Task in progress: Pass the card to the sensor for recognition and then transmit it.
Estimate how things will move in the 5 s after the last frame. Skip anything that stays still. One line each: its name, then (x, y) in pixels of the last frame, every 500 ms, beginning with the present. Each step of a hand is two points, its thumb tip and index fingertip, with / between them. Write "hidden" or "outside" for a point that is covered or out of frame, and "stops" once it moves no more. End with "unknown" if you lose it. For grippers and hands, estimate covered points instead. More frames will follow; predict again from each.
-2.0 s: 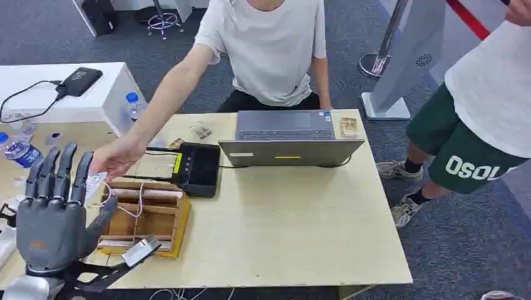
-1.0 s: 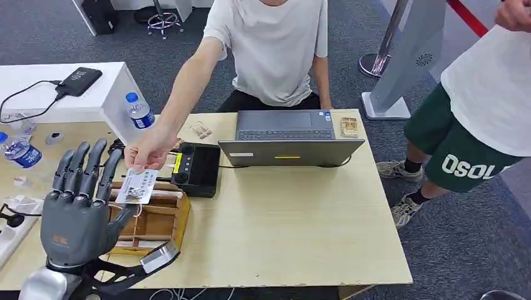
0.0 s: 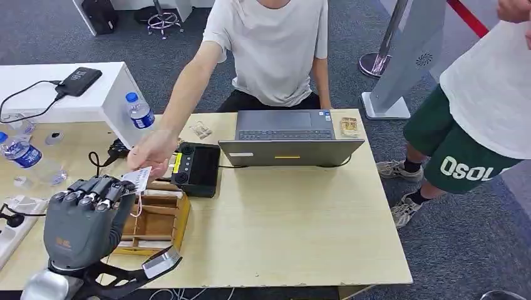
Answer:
white ID card: (134, 181) (136, 181) (134, 182) (120, 191) (85, 213) (49, 235) (46, 252) hidden hidden hidden hidden
gold patterned card: (200, 130) (200, 130) (200, 130) (200, 130) (200, 130) (200, 130) (196, 123) (188, 136) (155, 233) (146, 249) (146, 249)
gold patterned card: (175, 147) (175, 147) (175, 147) (175, 147) (175, 147) (175, 147) (175, 147) (175, 147) hidden hidden (165, 161)
robot hand: (131, 191)/(132, 186) (134, 191)/(134, 186) (132, 192)/(133, 186) (117, 199)/(117, 194) (83, 223)/(83, 216) (46, 245)/(47, 239) (50, 258)/(51, 250) (48, 260)/(48, 252) (49, 266)/(49, 258) (44, 281)/(43, 272) (37, 290)/(36, 282)
seated person's left hand (as seen in image): (133, 167)/(130, 167) (211, 95)/(203, 96) (211, 114)/(203, 114) (243, 115)/(237, 117) (241, 110)/(235, 114) (208, 127)/(198, 134) (202, 121)/(193, 127) (195, 134)/(184, 138) (153, 228)/(143, 240) (157, 200)/(143, 211) (177, 150)/(168, 154)
standing person's left hand (as seen in image): (502, 5)/(499, 17) (500, 7)/(497, 18) (503, 7)/(500, 18) (517, 7)/(517, 18) (515, 9)/(513, 21) (504, 23)/(509, 38) (493, 38)/(501, 52) (491, 41)/(499, 56) (492, 42)/(500, 58) stops
standing person's right hand (as seen in image): (529, 27)/(526, 36) outside (529, 18)/(526, 27) (525, 16)/(516, 26) (527, 21)/(519, 30) (526, 22)/(516, 35) (518, 38)/(504, 48) (514, 42)/(499, 53) (514, 45)/(499, 55) (514, 47)/(499, 57) (514, 49)/(499, 59)

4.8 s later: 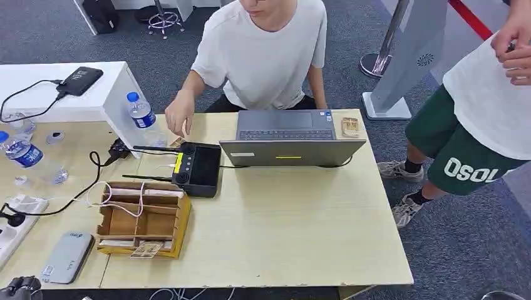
gold patterned card: (175, 147) (151, 183) (127, 218) (108, 247) stops
robot hand: (37, 290)/(36, 282) outside outside outside (5, 285)/(2, 275) (12, 280)/(9, 267) (18, 280)/(14, 268) (35, 287)/(31, 276) (51, 293)/(47, 283) (53, 290)/(50, 280) (54, 278)/(52, 266)
seated person's left hand (as seen in image): (187, 133)/(182, 137) (161, 176)/(148, 181) (135, 219)/(114, 226) (116, 246)/(91, 255) (142, 198)/(123, 211) (202, 119)/(195, 125) (199, 120)/(191, 126) stops
standing person's left hand (as seen in image): (493, 44)/(501, 61) (492, 45)/(500, 61) (492, 47)/(499, 62) (491, 48)/(498, 62) (490, 50)/(497, 64) (488, 51)/(495, 65) (487, 52)/(493, 66) stops
standing person's right hand (as seen in image): (514, 48)/(499, 58) (514, 50)/(499, 60) (514, 52)/(498, 63) (513, 54)/(497, 65) (512, 56)/(497, 67) (511, 57)/(495, 67) (510, 57)/(493, 69) (508, 58)/(493, 70) (507, 59)/(493, 70) stops

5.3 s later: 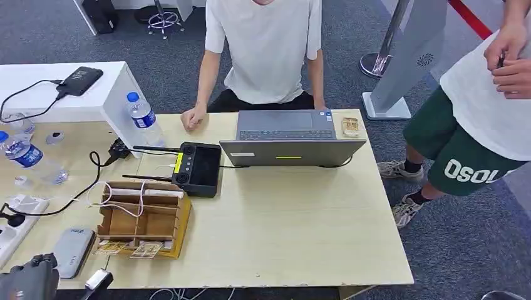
gold patterned card: (109, 248) (109, 248) (109, 248) (109, 248) (109, 248) (113, 251) (125, 266) hidden hidden hidden hidden
robot hand: (55, 270)/(52, 257) (50, 250)/(46, 238) (25, 259)/(21, 246) (4, 275)/(1, 264) (11, 272)/(8, 261) (37, 254)/(32, 240) (69, 247)/(65, 234) (78, 242)/(74, 230) (63, 215)/(58, 202) (48, 189)/(42, 174) (41, 165)/(34, 149)
seated person's left hand (as seen in image): (199, 121)/(191, 128) (199, 121)/(191, 128) (199, 121)/(191, 128) (199, 121)/(191, 128) (199, 121)/(191, 128) (199, 121)/(191, 128) (199, 121)/(191, 128) (199, 122)/(190, 130) (197, 126)/(188, 135) (195, 131)/(186, 141) (196, 134)/(186, 144)

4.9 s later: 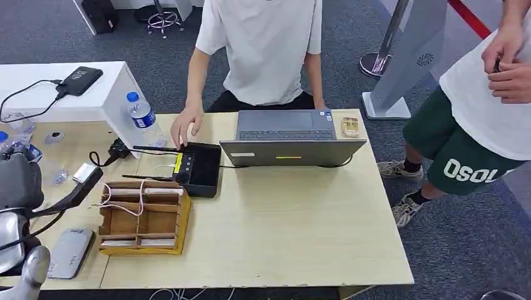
white ID card: hidden hidden hidden hidden hidden hidden (173, 107) (195, 119) stops
gold patterned card: (349, 127) (349, 127) (351, 120) (288, 124) (209, 132) (210, 130) (208, 126) hidden hidden hidden hidden
gold patterned card: hidden hidden (351, 121) (289, 127) (212, 133) stops
robot hand: (37, 167)/(30, 152) (59, 154)/(53, 138) (98, 134)/(94, 119) (127, 126)/(124, 111) (153, 120)/(150, 106) (154, 120)/(152, 106) (156, 123)/(154, 94) (160, 141)/(154, 92) (166, 150)/(147, 95) (187, 175)/(162, 120) (214, 194)/(194, 141)
seated person's left hand (as seen in image): (194, 134)/(184, 146) (205, 131)/(195, 138) (206, 129)/(197, 135) (201, 125)/(193, 132) (196, 120)/(187, 130) (153, 105)/(155, 133) (168, 104)/(163, 111) (190, 116)/(186, 122) stops
seated person's right hand (as seen in image): (317, 112)/(325, 114) (333, 114)/(354, 116) (341, 122)/(359, 122) (283, 126)/(292, 130) (209, 130)/(208, 138) (210, 119)/(211, 133) (210, 116)/(210, 129) (168, 138)/(168, 156) (173, 151)/(177, 163) (183, 174)/(189, 186) (156, 150)/(152, 160)
standing person's left hand (as seen in image): (483, 56)/(489, 74) (482, 57)/(485, 74) (493, 79)/(501, 97) outside outside outside outside outside outside outside outside
standing person's right hand (as seen in image): (500, 65)/(488, 77) (495, 67)/(489, 78) (509, 96)/(504, 105) outside outside outside outside outside outside outside outside

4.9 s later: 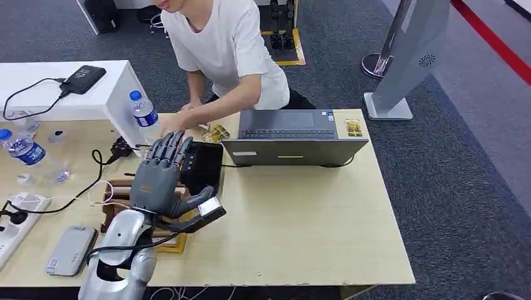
gold patterned card: hidden hidden hidden hidden hidden hidden (101, 243) (114, 244) stops
gold patterned card: hidden (111, 243) (111, 239) (117, 240) (119, 240) (119, 240) (119, 240) (117, 238) (102, 230) hidden hidden
robot hand: (211, 190)/(190, 138) (225, 209)/(210, 153) (233, 229)/(221, 167) (230, 238)/(224, 180) (214, 242)/(222, 193) (209, 259)/(223, 212) (207, 278)/(224, 232) (191, 283)/(205, 232) (186, 293)/(200, 241) (184, 299)/(198, 247) (170, 297)/(181, 249)
seated person's right hand (as seen in image): (163, 135)/(159, 145) (125, 210)/(124, 220) (111, 234)/(107, 243) (148, 225)/(149, 237) (148, 197)/(144, 209) (139, 187)/(133, 199) (130, 182)/(124, 196) (112, 218)/(106, 229) (104, 221)/(98, 230) (101, 214)/(105, 237) (102, 235)/(102, 249)
helper's hand: outside outside outside outside outside outside (87, 244)/(96, 251) (76, 253)/(84, 261) outside outside outside

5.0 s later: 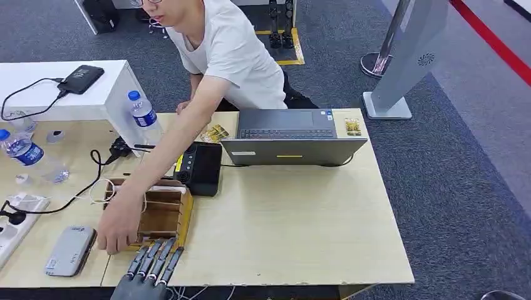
gold patterned card: hidden (80, 195) (197, 116) (205, 119) stops
robot hand: (170, 297)/(181, 249) (151, 296)/(158, 244) (148, 296)/(154, 241) (131, 294)/(137, 239) (116, 297)/(119, 242) (110, 290)/(109, 237) (119, 282)/(118, 229) (134, 274)/(135, 224) (139, 273)/(142, 222) (142, 270)/(144, 221) (147, 266)/(148, 218)
seated person's right hand (as seen in image): (102, 235)/(102, 249) (92, 187)/(85, 195) (203, 114)/(198, 119) (205, 114)/(201, 123) (207, 112)/(204, 124) (206, 111)/(203, 125) (204, 112)/(203, 128) stops

